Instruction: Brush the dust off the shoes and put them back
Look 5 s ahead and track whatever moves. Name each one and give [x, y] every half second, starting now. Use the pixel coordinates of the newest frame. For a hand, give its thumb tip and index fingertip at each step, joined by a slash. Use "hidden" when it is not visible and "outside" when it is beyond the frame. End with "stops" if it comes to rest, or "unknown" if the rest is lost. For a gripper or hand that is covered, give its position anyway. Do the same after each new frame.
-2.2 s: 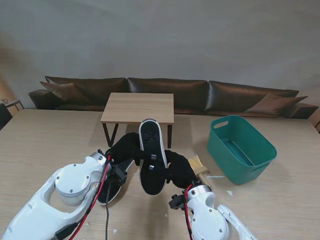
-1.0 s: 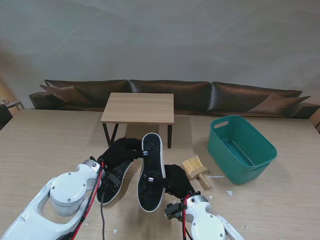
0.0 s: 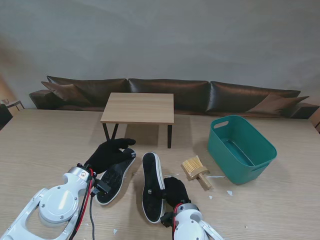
black sneaker with white trim: [153, 188] [151, 185] [152, 184] [154, 181] [155, 179] [155, 179] [155, 179] [156, 179] [157, 179] [159, 179] [161, 179]
left hand: [135, 155]/[135, 142] [135, 157]/[135, 145] [136, 157]/[136, 146] [136, 158]/[137, 147] [137, 158]/[137, 148] stops
right hand: [149, 191]/[161, 179] [146, 185]/[160, 176] [147, 182]/[162, 173] [150, 180]/[164, 171] [152, 178]/[165, 169] [152, 177]/[165, 167] [152, 176]/[165, 166] [153, 174]/[165, 163] [154, 172]/[165, 161] [155, 170]/[166, 159] [157, 169]/[169, 157]

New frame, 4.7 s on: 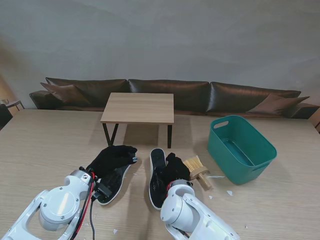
left hand: [137, 160]/[137, 150] [137, 160]/[137, 150] [137, 160]/[137, 150] [136, 160]/[137, 151] [136, 160]/[137, 151] [136, 160]/[137, 151] [136, 160]/[137, 151] [136, 160]/[136, 151] [136, 160]/[136, 151] [134, 162]/[134, 154] [133, 165]/[132, 157]
right hand: [156, 170]/[167, 157] [158, 169]/[170, 156] [156, 171]/[171, 158] [153, 176]/[168, 163] [152, 176]/[166, 163] [154, 172]/[170, 157] [155, 172]/[172, 156] [161, 169]/[176, 154] [168, 167]/[181, 153] [177, 171]/[188, 156] [188, 179]/[198, 161]

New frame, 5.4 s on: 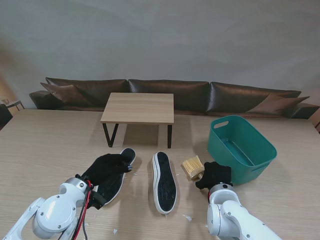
wooden brush with yellow bristles: [197, 171] [195, 171] [197, 169] [198, 166] [197, 167] [194, 171] [193, 171] [191, 172] [192, 169] [191, 162] [180, 159]
left hand: [131, 168]/[131, 159] [132, 169]/[131, 160] [132, 169]/[131, 162] [132, 169]/[131, 163] [131, 170]/[131, 164] [132, 170]/[131, 166] [131, 171]/[130, 167] [131, 173]/[130, 169] [131, 173]/[129, 169] [130, 171]/[127, 168] [129, 171]/[127, 167]
right hand: [197, 185]/[206, 164] [198, 185]/[205, 166] [198, 183]/[204, 166] [198, 176]/[205, 164] [198, 177]/[203, 166] [196, 179]/[202, 169] [194, 178]/[201, 170] [193, 179]/[199, 172] [193, 176]/[201, 170] [191, 170]/[199, 166] [180, 167]/[188, 163]

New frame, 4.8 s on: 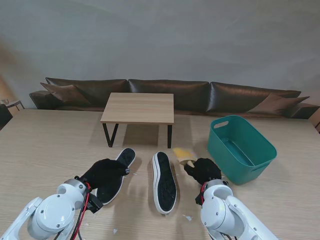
wooden brush with yellow bristles: [186, 158] [167, 160] [167, 170] [173, 180] [178, 190] [177, 176] [176, 161] [171, 158] [169, 167] [173, 179] [180, 191]
left hand: [129, 171]/[127, 167] [128, 170]/[126, 166] [128, 170]/[126, 166] [128, 170]/[126, 166] [129, 169]/[126, 166] [128, 168]/[125, 165] [128, 168]/[125, 164] [125, 166]/[123, 163] [123, 166]/[121, 163] [122, 166]/[120, 163] [120, 166]/[118, 162]
right hand: [185, 166]/[194, 163] [169, 167]/[178, 164] [171, 178]/[179, 172] [178, 189]/[186, 182] [185, 200]/[193, 192] [182, 185]/[191, 178] [180, 170]/[189, 164] [174, 167]/[183, 162] [173, 175]/[181, 170] [179, 187]/[187, 182] [187, 200]/[195, 193]

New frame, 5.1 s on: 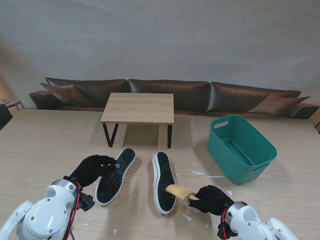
wooden brush with yellow bristles: [181, 193] [182, 187] [158, 170] [141, 164] [133, 161] [130, 165] [126, 179] [123, 194] [123, 200] [123, 189] [124, 177]
left hand: [119, 166]/[117, 162] [118, 166]/[115, 161] [114, 165]/[111, 161] [112, 164]/[109, 160] stops
right hand: [189, 202]/[197, 194] [191, 197]/[199, 190] [163, 179]/[171, 173] [146, 173]/[153, 166] [138, 169]/[144, 162] [134, 173]/[140, 166] [131, 188]/[137, 180] [129, 203]/[135, 195] [130, 209]/[137, 200] [129, 197]/[135, 189] [128, 186]/[134, 178]

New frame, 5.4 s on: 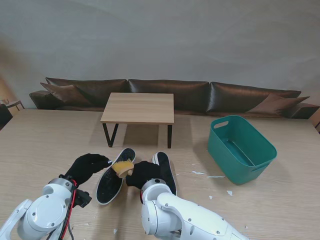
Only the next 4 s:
wooden brush with yellow bristles: [124, 169] [121, 184] [118, 197] [122, 193] [131, 183] [144, 166] [160, 146] [186, 120] [210, 117]
right hand: [127, 178]/[134, 170] [125, 193]/[131, 185] [123, 206]/[130, 198] [128, 203]/[135, 195] [137, 192]/[144, 186] [150, 176]/[158, 170] [166, 156]/[174, 150] [190, 129]/[198, 123] [212, 124]/[220, 118]

